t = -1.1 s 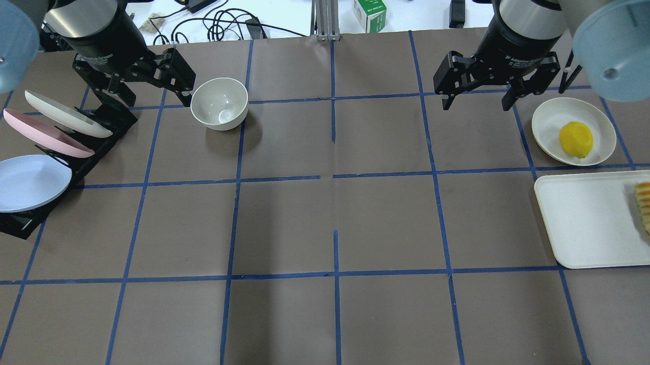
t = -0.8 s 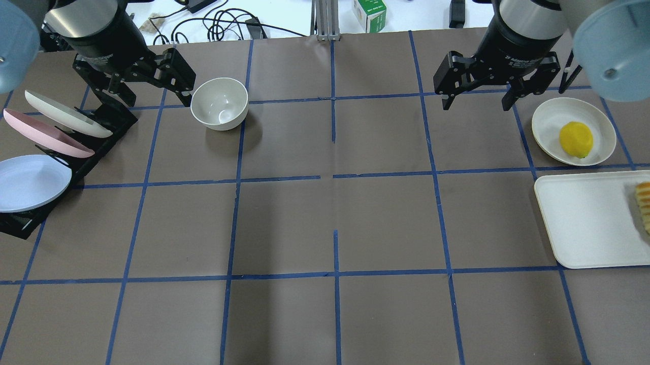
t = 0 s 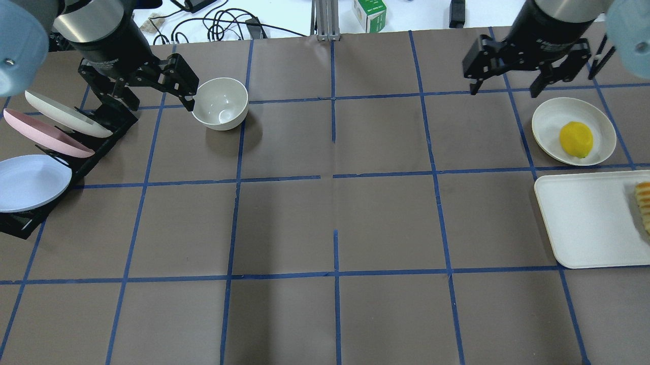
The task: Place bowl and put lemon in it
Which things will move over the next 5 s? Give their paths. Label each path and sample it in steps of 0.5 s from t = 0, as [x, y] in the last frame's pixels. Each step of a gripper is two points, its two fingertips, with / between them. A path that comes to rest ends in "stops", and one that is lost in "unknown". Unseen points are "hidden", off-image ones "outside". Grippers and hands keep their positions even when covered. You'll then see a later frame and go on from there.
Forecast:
white bowl: [219, 103] [219, 103] [219, 103] [220, 103] [220, 103] [222, 103] [257, 101] [294, 121] [322, 149] [326, 158] [326, 158]
yellow lemon: [576, 139] [576, 139] [576, 139] [578, 138] [582, 137] [589, 131] [597, 110] [557, 105] [501, 105] [425, 111] [366, 128]
robot's left gripper: [140, 107]/[190, 107] [142, 109]/[192, 106] [158, 83]/[198, 82] [169, 88]/[201, 87] [188, 113]/[208, 112] [202, 111]/[202, 111] [225, 106]/[225, 106] [284, 148]/[284, 148] [300, 164]/[300, 164] [283, 150]/[306, 145] [231, 128]/[270, 125]
robot's right gripper: [487, 89]/[542, 91] [585, 98]/[633, 95] [589, 122]/[626, 115] [566, 139]/[599, 135] [562, 144]/[591, 141] [571, 135]/[593, 132] [581, 113]/[607, 110] [528, 103]/[558, 102] [460, 108]/[490, 109] [398, 114]/[425, 115] [351, 127]/[376, 129]

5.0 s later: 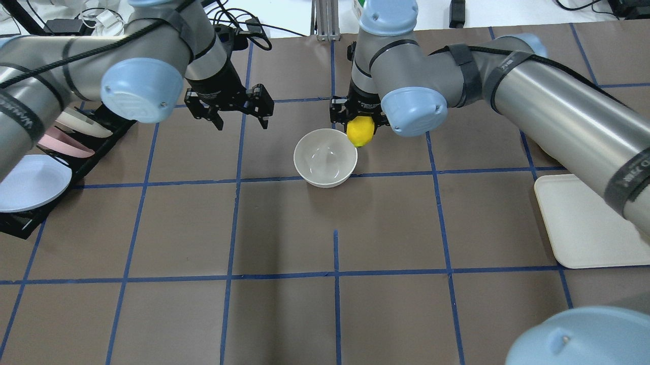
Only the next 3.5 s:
yellow lemon: [361, 130] [338, 148] [335, 155] [331, 159] [326, 163] stops
robot's left gripper: [225, 127]/[265, 125] [176, 119]/[222, 121] [143, 111]/[193, 111] [135, 106]/[187, 104] stops
robot's right gripper: [348, 129]/[373, 131] [326, 147]/[349, 147] [323, 156]/[347, 155] [319, 143]/[357, 141] [362, 117]/[405, 115] [446, 110]/[499, 107] [456, 113]/[512, 109] [457, 113]/[513, 109]

